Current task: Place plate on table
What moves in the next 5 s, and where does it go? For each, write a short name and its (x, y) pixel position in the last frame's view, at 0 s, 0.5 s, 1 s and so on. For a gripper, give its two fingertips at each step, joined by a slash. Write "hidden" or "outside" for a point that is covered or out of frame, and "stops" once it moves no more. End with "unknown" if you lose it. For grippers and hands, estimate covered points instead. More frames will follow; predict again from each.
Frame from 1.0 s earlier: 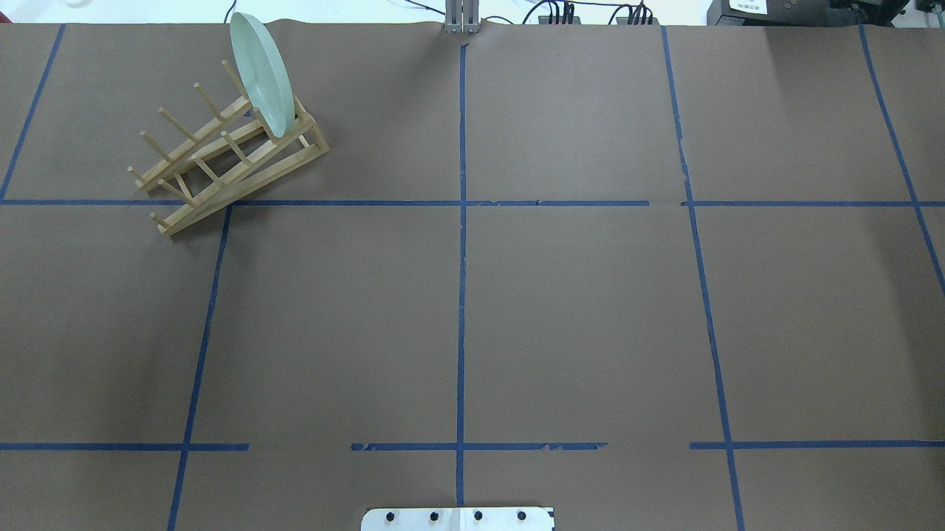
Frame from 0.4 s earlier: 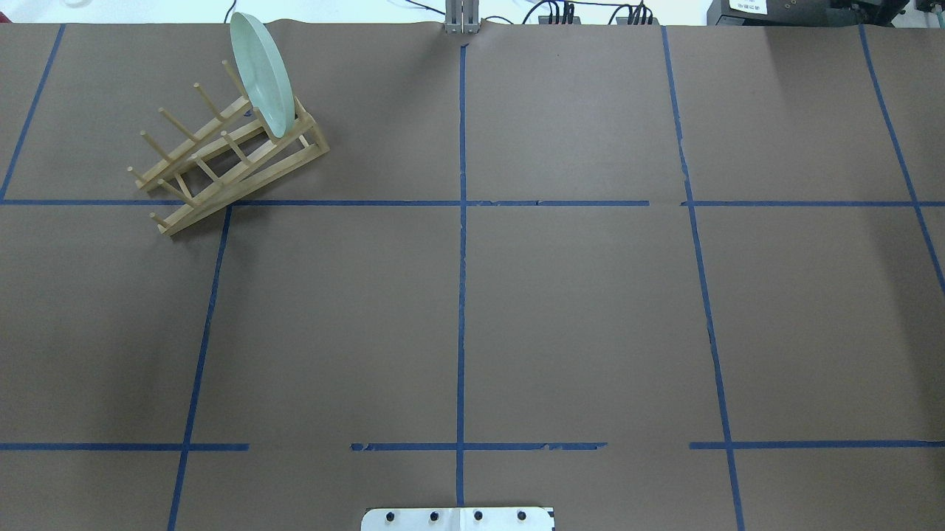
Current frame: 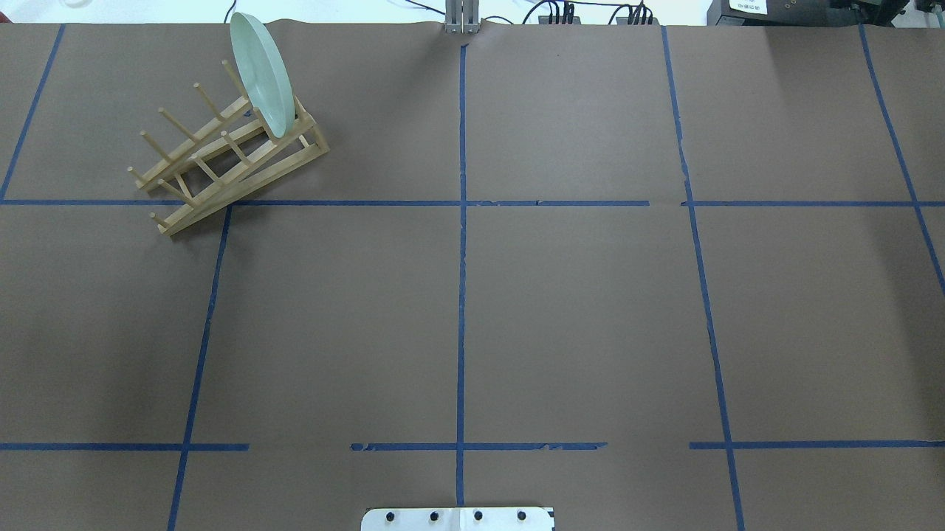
pale green plate: (263, 74) (263, 74) (263, 74) (263, 74) (263, 74) (263, 74) (263, 74) (259, 31) (282, 117) (310, 230) (329, 312)
robot's left gripper: outside outside outside/(11, 66) (173, 58)/(197, 11) (230, 44)/outside (258, 59)/(272, 20) (271, 37)/(274, 29) outside (308, 15)/(309, 13) (375, 196)/(377, 195) (388, 303)/(389, 302)

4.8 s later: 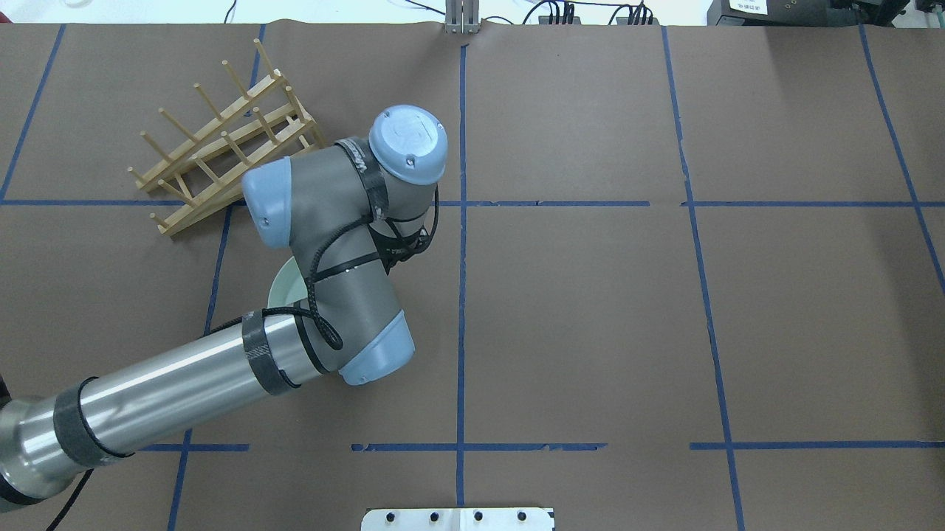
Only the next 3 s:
pale green plate: (328, 304) (332, 326) (335, 341) stops
robot's left gripper: (384, 276)/(386, 275) (393, 327)/(395, 326) (346, 244)/(390, 238) (63, 45)/(140, 50) outside outside outside

